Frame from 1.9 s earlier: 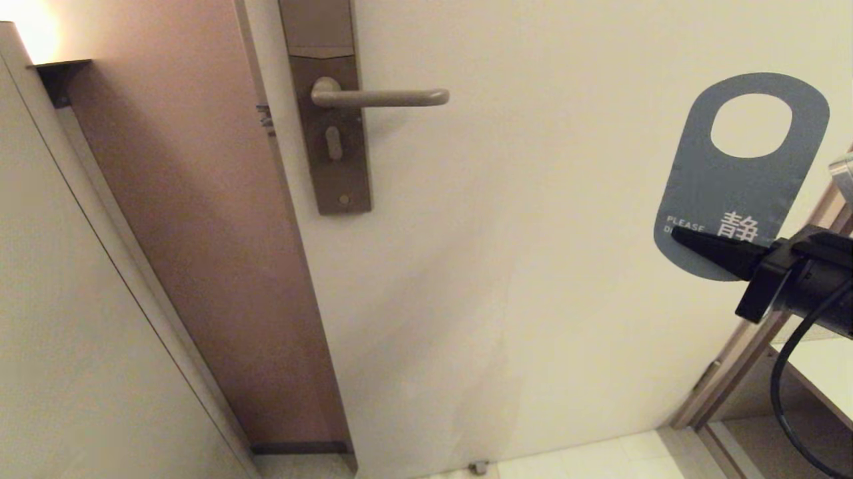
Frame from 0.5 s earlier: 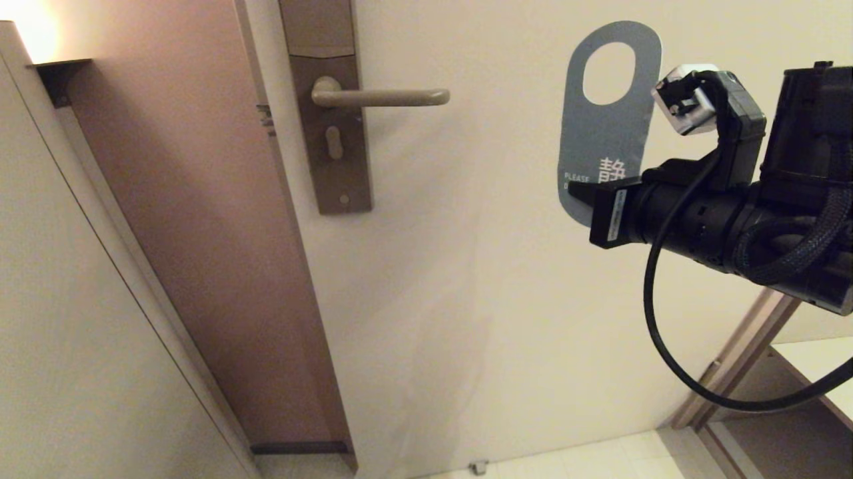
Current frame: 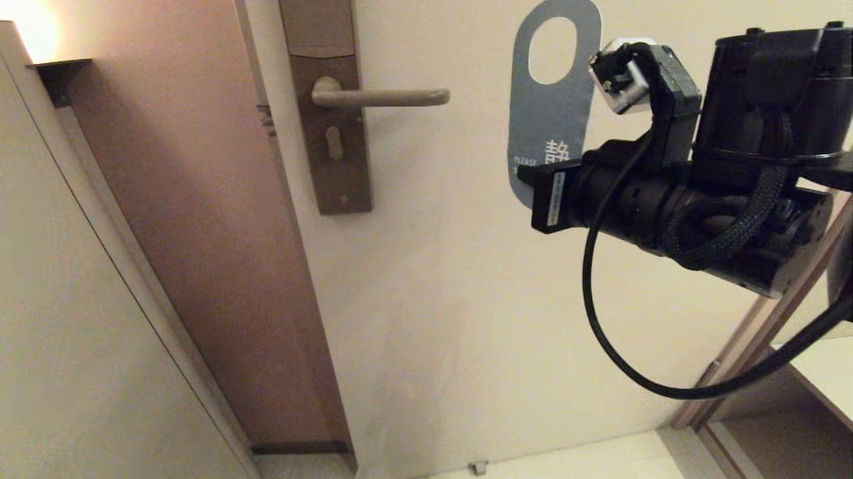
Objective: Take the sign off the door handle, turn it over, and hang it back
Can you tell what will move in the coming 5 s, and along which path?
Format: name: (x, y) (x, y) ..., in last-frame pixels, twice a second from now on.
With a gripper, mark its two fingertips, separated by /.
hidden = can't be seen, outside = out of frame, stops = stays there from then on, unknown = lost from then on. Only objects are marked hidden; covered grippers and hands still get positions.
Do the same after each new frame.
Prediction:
double-sided door hanger sign: (553, 106) (510, 108) (479, 108) (461, 115) (446, 126) (430, 132) (413, 138) (388, 150) (359, 155) (352, 156) (361, 156)
robot's right gripper: (519, 167)/(521, 166) (478, 168)/(481, 167) (452, 166)/(454, 166) (432, 169)/(434, 169) (413, 179)/(415, 179) (408, 186)/(411, 185) (410, 192)/(412, 191) (389, 203)/(391, 202) (349, 206)/(352, 205) (340, 210)/(352, 208) (318, 214)/(383, 202)

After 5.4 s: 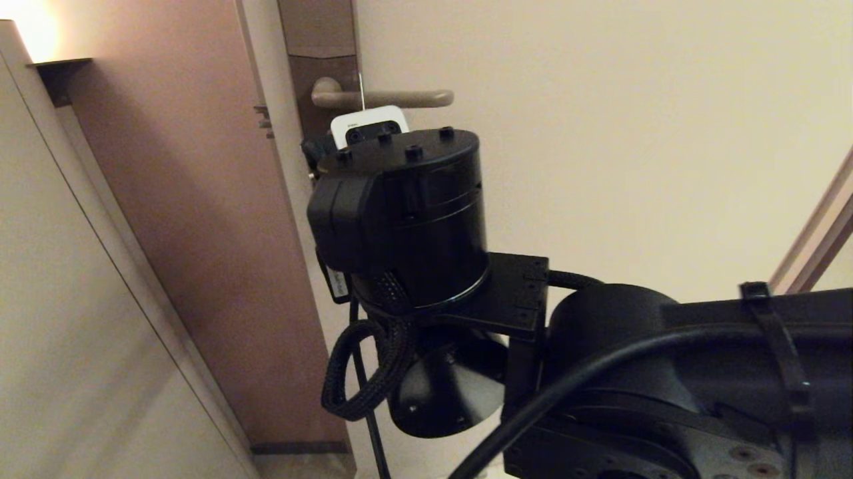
robot's right gripper: (330, 221)/(416, 202) (358, 223)/(460, 199) (399, 204)/(420, 200) (382, 202)/(384, 201) (363, 194)/(364, 194) (363, 203)/(364, 203) (378, 208)/(380, 208) (386, 206)/(388, 206) (396, 215)/(398, 214) (389, 222)/(391, 221) (389, 228)/(391, 228)

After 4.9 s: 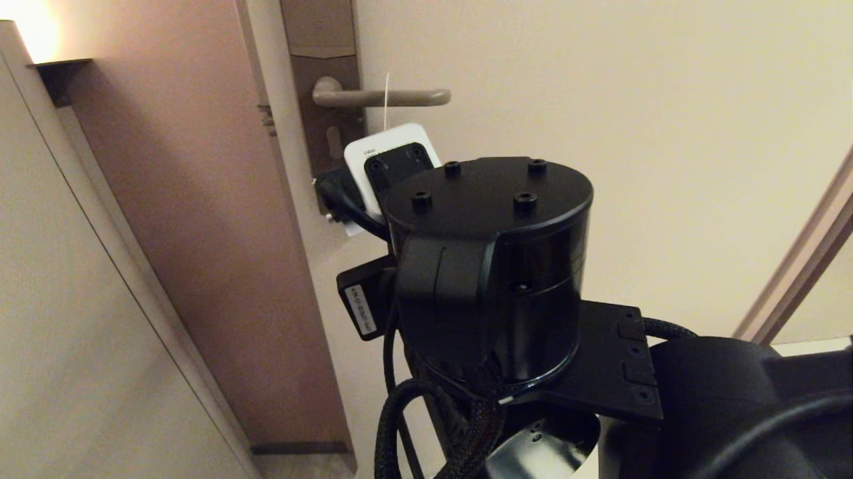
double-sided door hanger sign: (382, 156) (384, 156) (385, 154) (384, 154) (377, 154) (365, 154) (351, 154) (338, 153) (331, 153) stops
robot's right gripper: (389, 228)/(391, 227) (391, 223)/(393, 222) (401, 181)/(403, 181) (399, 164)/(400, 164) (385, 169)/(387, 169) (371, 152)/(373, 152) (351, 157)/(353, 157) (331, 157)/(333, 157) (322, 162)/(324, 162) (309, 168)/(311, 168) (307, 185)/(308, 185)

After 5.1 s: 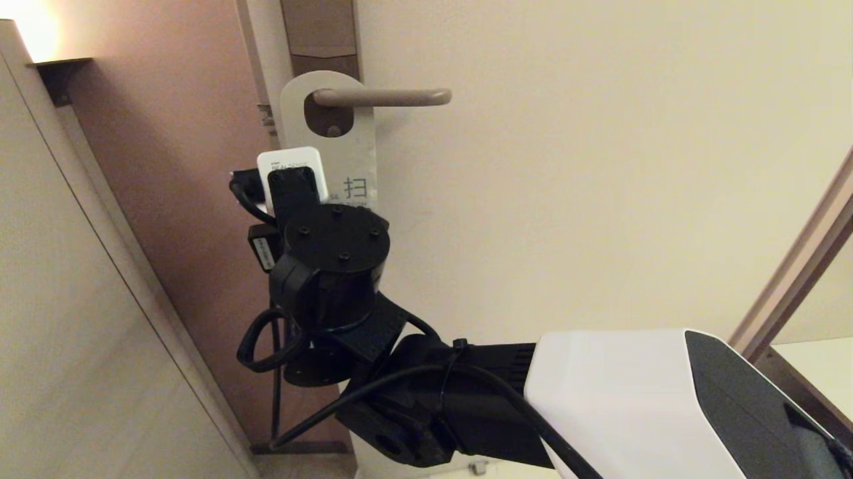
robot's right gripper: (308, 186)/(309, 186) (324, 192)/(326, 192) (370, 211)/(372, 211) (475, 197)/(477, 196) (646, 167)/(649, 166) outside outside outside outside outside outside

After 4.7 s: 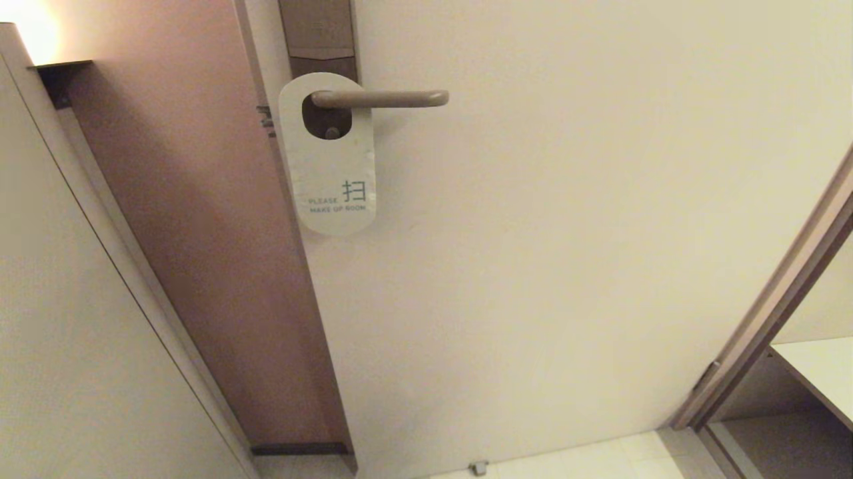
robot's left gripper: outside outside outside outside outside outside outside (2, 285)/(5, 285) (130, 231)/(132, 232) (194, 210)/(195, 211) (221, 200)/(240, 208)

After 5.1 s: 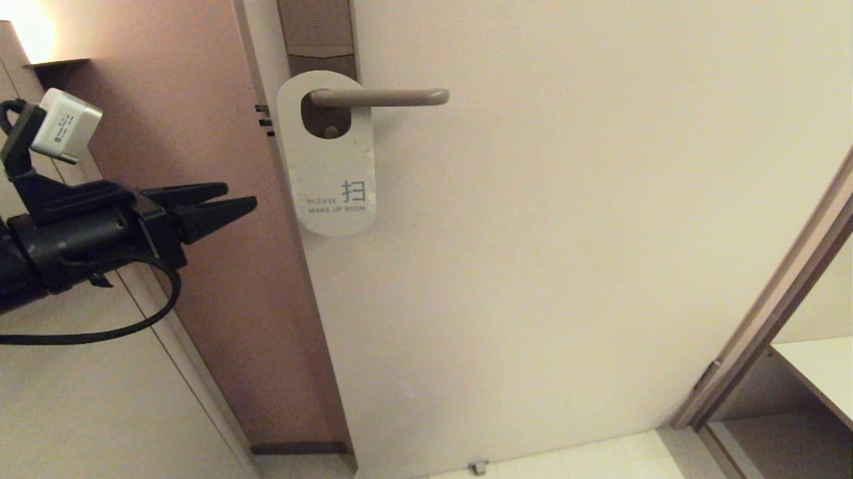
robot's left gripper: (225, 194)/(252, 205) (244, 184)/(282, 206) (259, 177)/(285, 204) (264, 176)/(277, 199) (270, 175)/(285, 196) (276, 171)/(292, 190) (282, 170)/(299, 188) (294, 175)/(310, 193) (306, 180)/(322, 200) (317, 171)/(333, 189) (326, 168)/(342, 188)

